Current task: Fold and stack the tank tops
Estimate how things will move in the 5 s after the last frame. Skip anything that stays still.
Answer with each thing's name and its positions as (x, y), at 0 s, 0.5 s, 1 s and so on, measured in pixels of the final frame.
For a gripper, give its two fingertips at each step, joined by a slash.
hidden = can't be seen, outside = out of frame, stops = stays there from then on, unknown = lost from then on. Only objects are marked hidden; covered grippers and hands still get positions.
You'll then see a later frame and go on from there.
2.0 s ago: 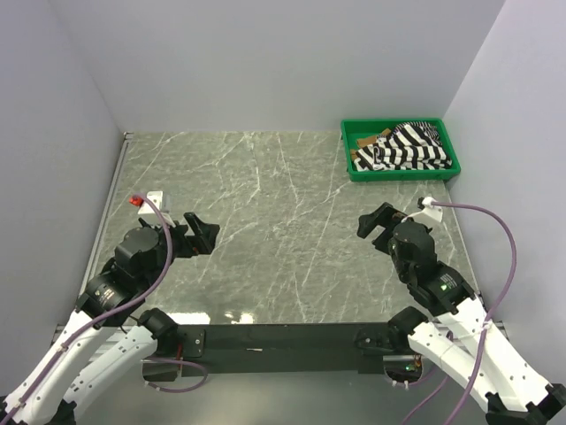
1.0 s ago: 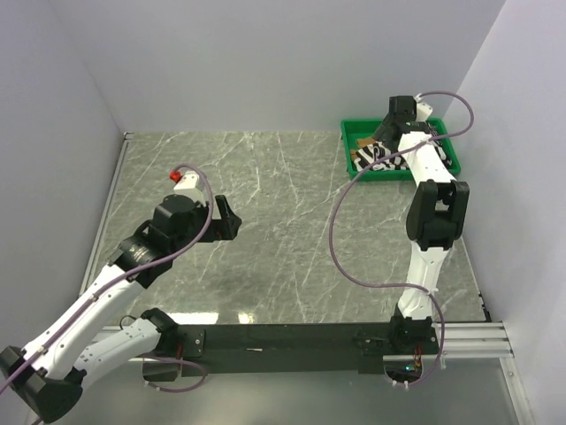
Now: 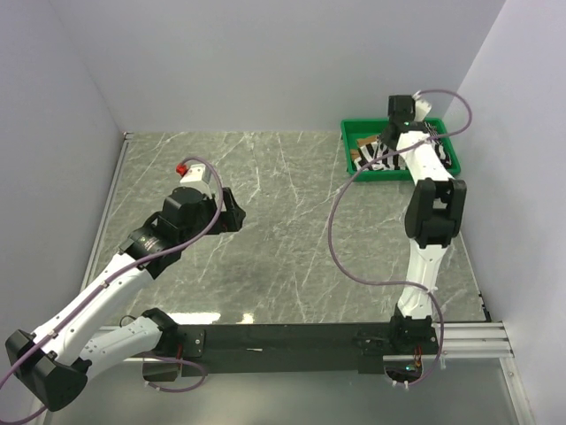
black and white wide-striped tank top: (401, 151) (360, 131) (294, 198) (294, 198) (294, 197) (294, 197) (294, 197) (294, 198) (292, 199) stops
robot's left gripper: (215, 214)/(244, 213) (203, 203)/(230, 196) (195, 214)/(215, 203) (214, 210)/(234, 196) (237, 178)/(251, 171) (243, 176)/(255, 173) (248, 176)/(259, 174) (253, 177)/(253, 177) (246, 186)/(246, 186) (237, 197)/(237, 197) (233, 202)/(233, 202)
robot's right gripper: (389, 142)/(389, 142) (351, 54)/(351, 54) (300, 232)/(317, 232) (303, 224)/(319, 228) (272, 217)/(279, 218) (254, 221)/(260, 221) (255, 224)/(265, 225) (259, 223)/(269, 224) (259, 215)/(270, 215) (252, 222)/(264, 222) (258, 227)/(267, 227)

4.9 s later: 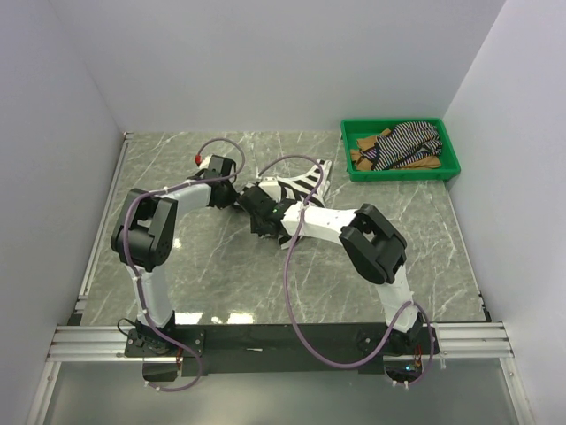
black and white wide-striped tank top: (289, 200) (286, 201) (283, 202) (271, 187) (265, 186) (269, 173) (251, 106) (266, 193) (270, 214) stops
robot's left gripper: (233, 201)/(233, 201) (230, 204)/(230, 204) (224, 202)/(224, 202) (190, 164)/(190, 164) (141, 111)/(141, 111) (185, 69)/(185, 69) (167, 71)/(167, 71) (197, 244)/(197, 244) (198, 259)/(207, 247) (195, 213)/(202, 205) (182, 180)/(190, 172)
robot's right gripper: (257, 226)/(267, 226) (259, 236)/(268, 235) (270, 235)/(270, 235) (317, 180)/(317, 180) (380, 151)/(380, 151) (336, 78)/(336, 78) (327, 91)/(327, 91) (336, 255)/(336, 255) (339, 257)/(348, 261) (300, 259)/(308, 260) (200, 264)/(206, 262)

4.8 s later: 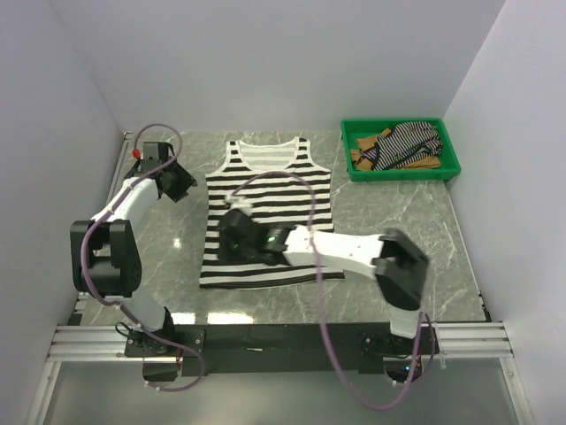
black and white wide-striped tank top: (270, 217) (270, 217) (270, 217) (270, 217) (271, 217) (267, 219) (259, 222) (250, 225) (257, 224) (262, 225) (263, 226)
robot's left gripper: (188, 193)/(196, 184) (177, 176)/(185, 168) (181, 180)/(187, 172) (181, 182)/(188, 174) (185, 194)/(193, 184) (198, 200)/(207, 191) (206, 194)/(207, 193) (181, 188)/(181, 188) (201, 176)/(201, 176) (230, 178)/(230, 178) (233, 182)/(233, 182)
robot's right gripper: (219, 255)/(226, 254) (195, 276)/(200, 274) (198, 285)/(206, 282) (198, 285)/(206, 281) (228, 290)/(228, 290) (225, 291)/(225, 291) (227, 287)/(227, 287) (201, 296)/(201, 296) (230, 289)/(230, 289) (249, 294)/(249, 294) (255, 295)/(255, 295)

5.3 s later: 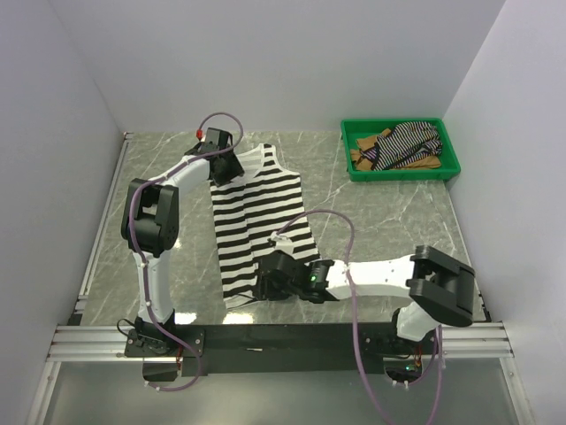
black and white wide-striped tank top: (263, 226) (263, 226) (263, 226) (263, 226) (262, 237) (262, 237) (262, 237) (262, 237) (263, 237) (262, 236) (257, 236)
robot's left gripper: (229, 182)/(242, 175) (232, 172)/(236, 169) (267, 186)/(272, 184) (273, 189)/(278, 186) (280, 190)/(288, 187) (301, 194)/(313, 193) (298, 187)/(307, 187) (305, 188)/(312, 188) (308, 190)/(308, 190) (305, 176)/(305, 176) (281, 179)/(281, 179)
robot's right gripper: (253, 293)/(263, 292) (304, 261)/(314, 264) (324, 275)/(334, 279) (324, 280)/(324, 280) (314, 305)/(314, 305) (313, 303)/(313, 303) (313, 303)/(313, 303) (312, 303)/(312, 303) (312, 303)/(312, 303) (311, 300)/(311, 300) (299, 293)/(299, 293)

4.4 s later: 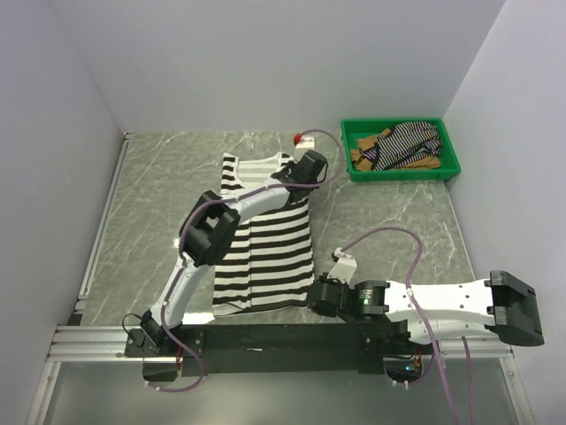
black and white wide-striped tank top: (263, 236) (258, 236) (253, 235) (249, 235) (247, 235) (247, 235) (247, 235) (247, 235) (248, 235) (251, 234) (253, 230)
robot's left gripper: (307, 179)/(307, 179) (285, 178)/(285, 178) (263, 177)/(263, 177) (249, 184)/(249, 184) (244, 186)/(251, 183) (231, 181)/(245, 173) (204, 259)/(215, 250) (210, 298)/(220, 289) (210, 311)/(218, 302) (221, 312)/(223, 310) (230, 289)/(230, 289)
robot's right gripper: (313, 301)/(313, 301) (302, 294)/(302, 294) (272, 295)/(272, 295) (253, 300)/(253, 300) (244, 301)/(247, 300) (264, 282)/(277, 280) (279, 295)/(292, 295) (271, 304)/(284, 305) (273, 307)/(276, 308) (284, 303)/(284, 303) (288, 298)/(288, 298)

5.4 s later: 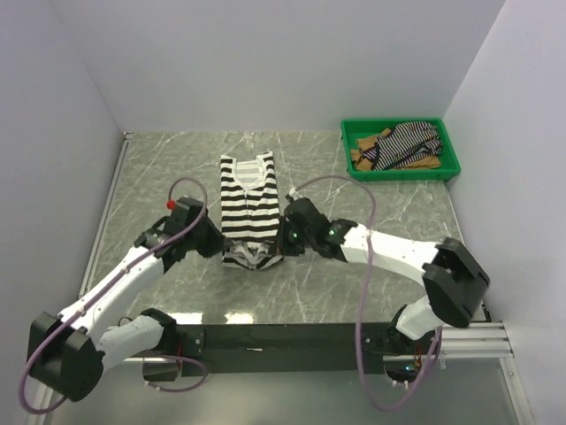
black and white wide-striped tank top: (250, 212) (249, 203) (249, 200) (249, 199) (249, 199) (249, 199) (249, 199) (251, 209) (255, 231) (258, 239) (259, 240)
robot's left gripper: (232, 243)/(232, 243) (226, 201)/(226, 201) (221, 193)/(231, 182) (226, 195)/(231, 189) (231, 235)/(236, 231) (217, 242)/(227, 231) (222, 238)/(227, 233) (228, 244)/(228, 244) (225, 274)/(231, 269) (223, 292)/(230, 284) (232, 290)/(233, 289)
robot's right gripper: (270, 252)/(270, 252) (268, 210)/(268, 210) (267, 193)/(277, 195) (269, 212)/(274, 212) (275, 239)/(279, 239) (280, 242)/(290, 243) (275, 241)/(283, 243) (285, 244)/(285, 244) (288, 277)/(288, 277) (291, 283)/(291, 283) (293, 285)/(293, 285)

